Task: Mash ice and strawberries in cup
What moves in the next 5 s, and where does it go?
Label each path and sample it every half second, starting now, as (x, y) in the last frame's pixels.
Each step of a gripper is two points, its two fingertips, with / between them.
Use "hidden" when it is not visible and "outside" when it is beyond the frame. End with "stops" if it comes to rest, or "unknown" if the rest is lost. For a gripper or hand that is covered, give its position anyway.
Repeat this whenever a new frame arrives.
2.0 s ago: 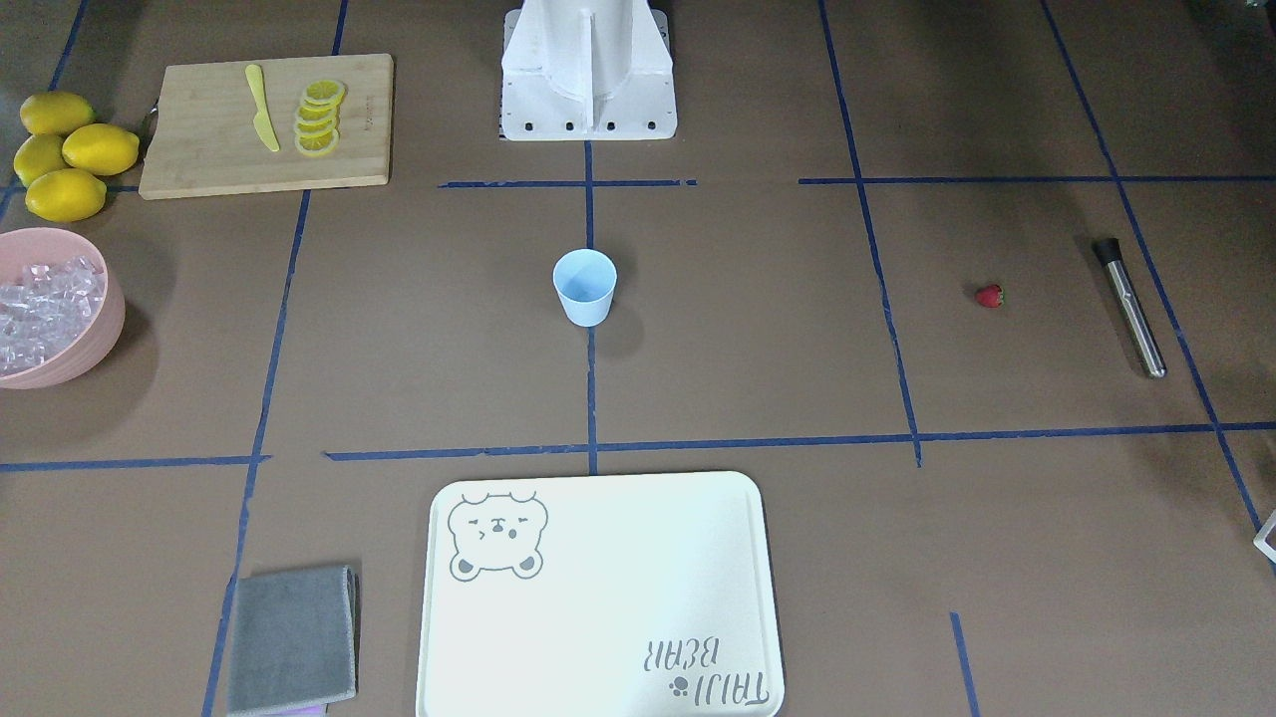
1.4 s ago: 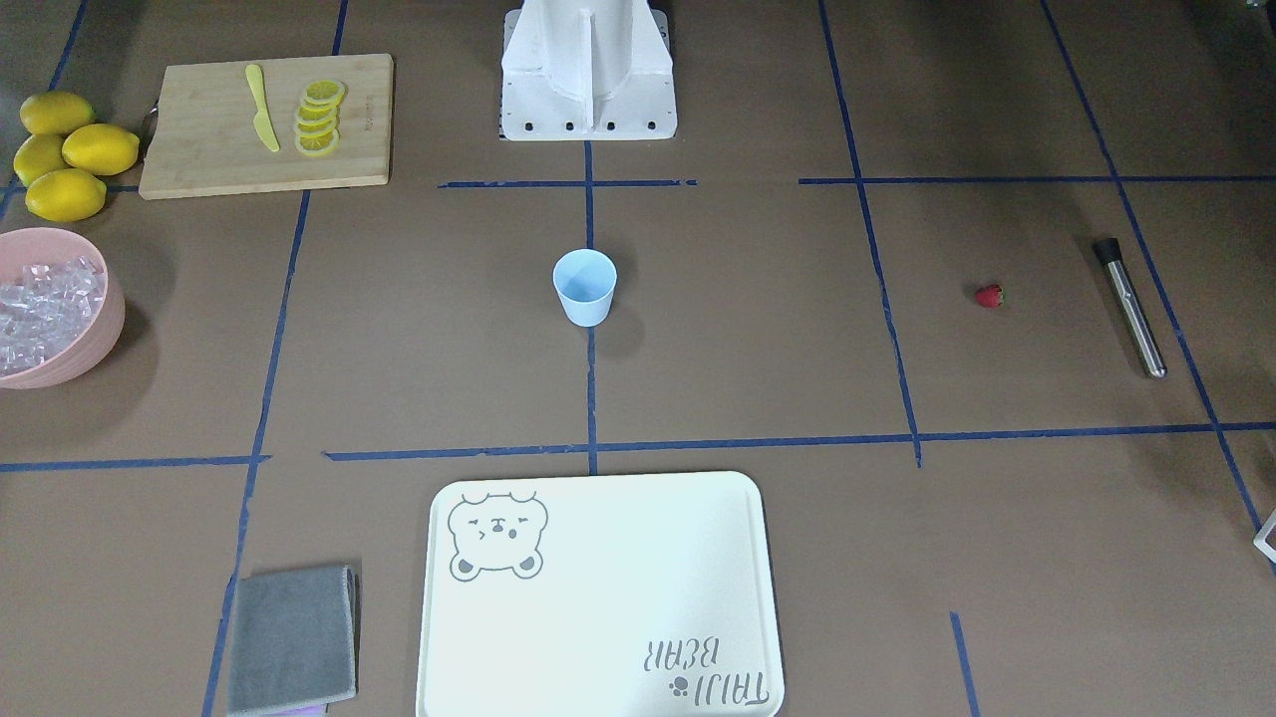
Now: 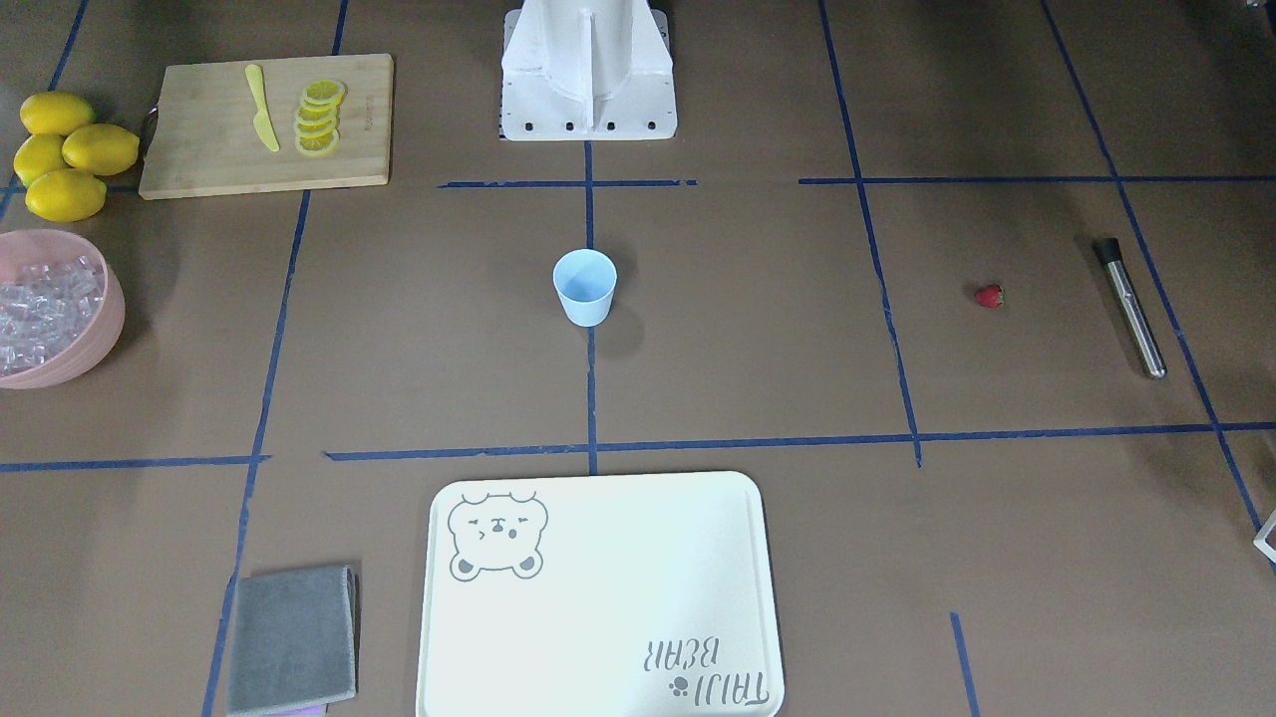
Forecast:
clear ice cube: (58, 311) (58, 311) (58, 311) (58, 311) (58, 311) (58, 311) (60, 313) (74, 337) (260, 320) (446, 303) (519, 289)
robot's right gripper: outside (64, 287)/outside (75, 285)/(8, 310) (84, 289)/(24, 311) (88, 297)/(33, 318) (77, 304)/(49, 315) (71, 307)/(51, 315) (98, 336)/(77, 344) (271, 348)/(251, 358) (471, 311)/(452, 317) (567, 264)/(547, 267)

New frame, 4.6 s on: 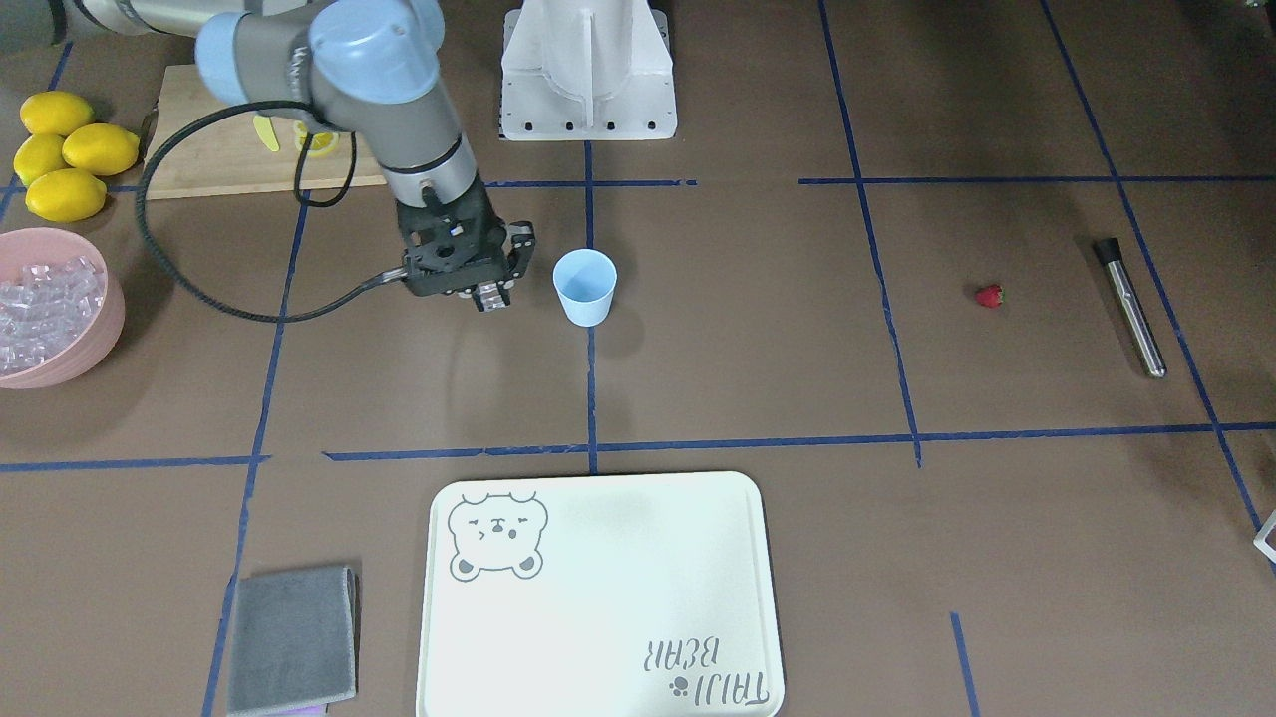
clear ice cube: (490, 299) (528, 286) (566, 273) (585, 281) (584, 301) stops
robot's right gripper: (506, 298)/(486, 303) (576, 261)/(556, 264) (597, 267)/(578, 269) (615, 261)/(564, 268) (597, 276)/(523, 284) (411, 321)/(328, 333) (196, 322)/(107, 339) (62, 285)/outside (31, 289)/outside (31, 293)/outside (45, 290)/outside

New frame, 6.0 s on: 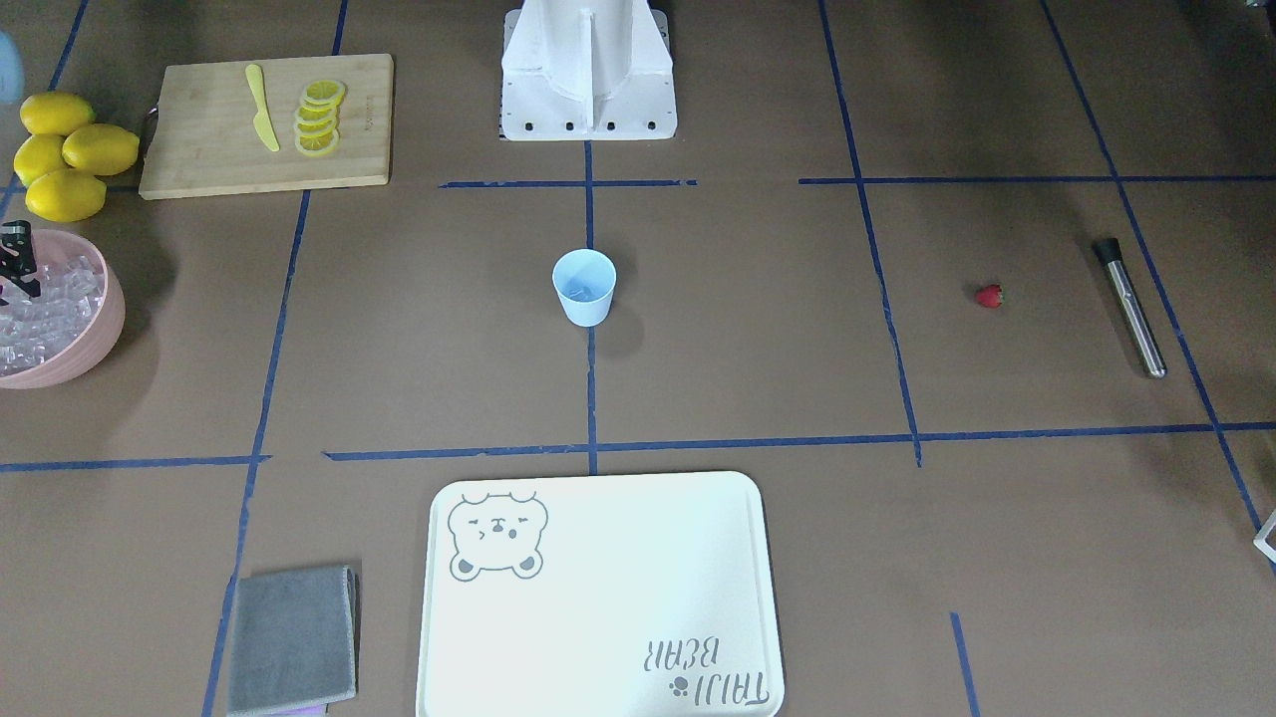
clear ice cube: (18, 295) (104, 287) (193, 278) (333, 266) (472, 253) (579, 255) (584, 299) stops
robot's right gripper: (40, 292)/(14, 299) (65, 273)/(37, 280) (228, 278)/(201, 284) (449, 275)/(424, 278) (556, 248)/(532, 250) (596, 244)/(572, 245) (614, 240)/(549, 243) (572, 261)/(496, 264) (379, 283)/(293, 296) (164, 277)/(68, 298) (72, 287)/outside

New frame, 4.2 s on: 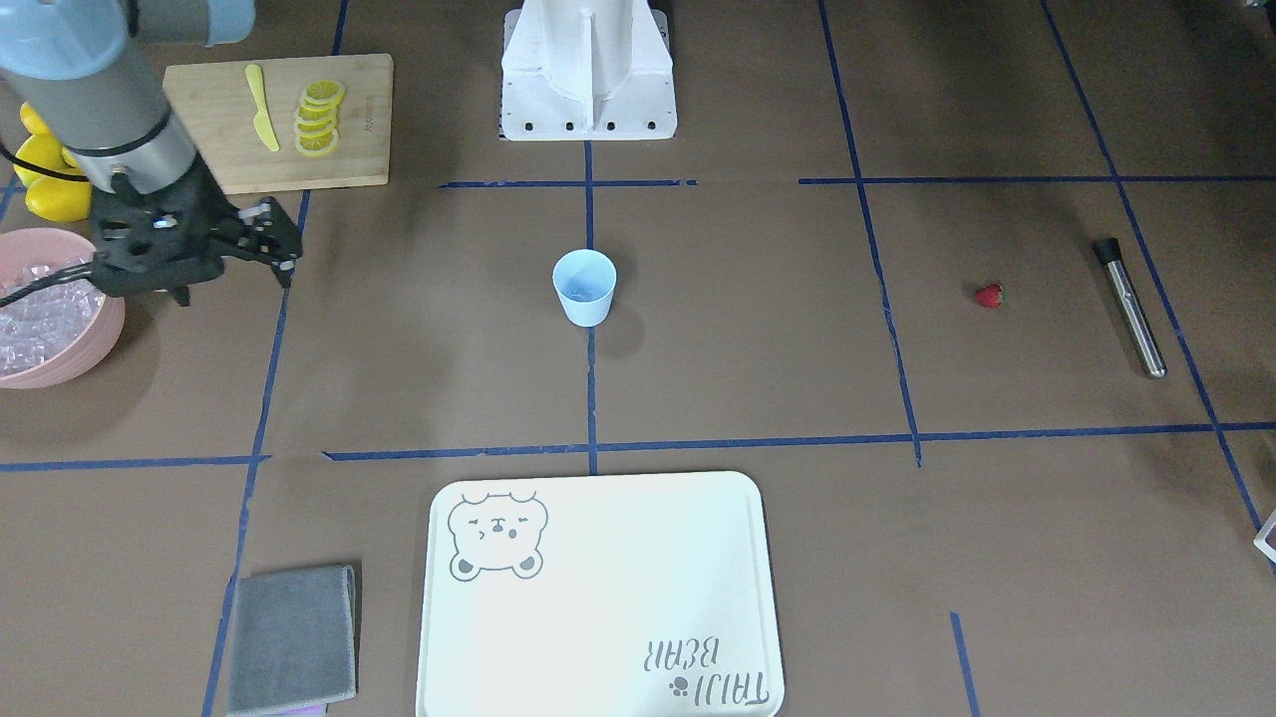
clear ice cube: (14, 321) (14, 321) (14, 321) (14, 321) (14, 321) (14, 320) (14, 319) (65, 314) (241, 298) (373, 281) (505, 264)
robot's right gripper: (288, 283)/(197, 300) (113, 275)/(20, 299) (60, 299)/outside (49, 310)/outside (41, 316)/outside (33, 321)/outside (20, 322)/outside (62, 312)/(37, 317) (279, 290)/(256, 294) (482, 259)/(460, 261) (589, 250)/(569, 250)

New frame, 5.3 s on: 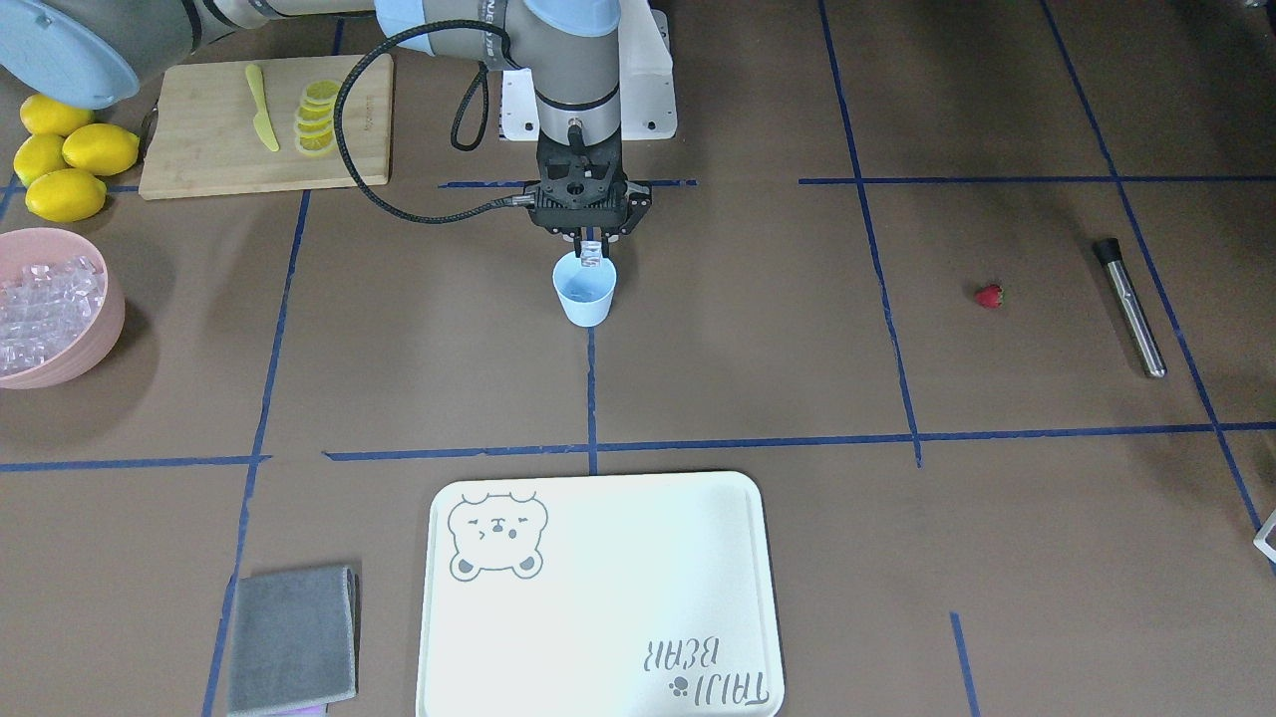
clear ice cube: (590, 253) (589, 277) (588, 293) stops
robot's left gripper: outside outside outside outside outside outside/(1272, 307) (1225, 302)/(1146, 288) (1108, 292)/(1038, 286) (1059, 308)/(995, 303) (1034, 308)/(973, 301) (1018, 305)/(973, 300)
robot's right gripper: (603, 250)/(583, 250) (625, 243)/(555, 243) (580, 288)/(500, 288) (332, 381)/(236, 395) (40, 378)/outside outside outside stops

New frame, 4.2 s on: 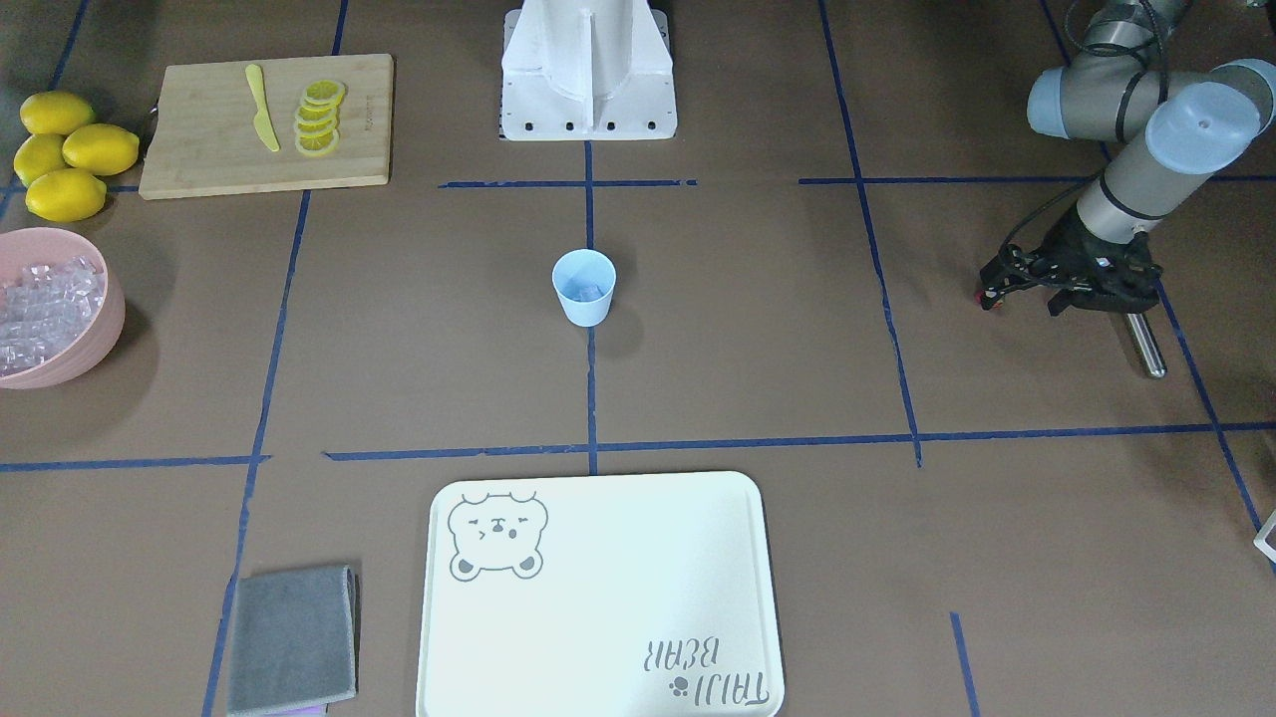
red strawberry: (989, 295) (989, 295) (989, 295) (967, 291) (856, 275) (744, 259) (655, 251) (596, 257) (583, 277) stops
robot's left gripper: (1048, 311)/(985, 306) (1029, 305)/(969, 298) (1006, 305)/(981, 302) (995, 300)/(973, 298) (929, 297)/(904, 295) (791, 271)/(763, 270) (642, 258)/(615, 259) (594, 266)/(567, 268) (617, 262)/(554, 266) (689, 255)/(614, 255) (939, 284)/(857, 276)

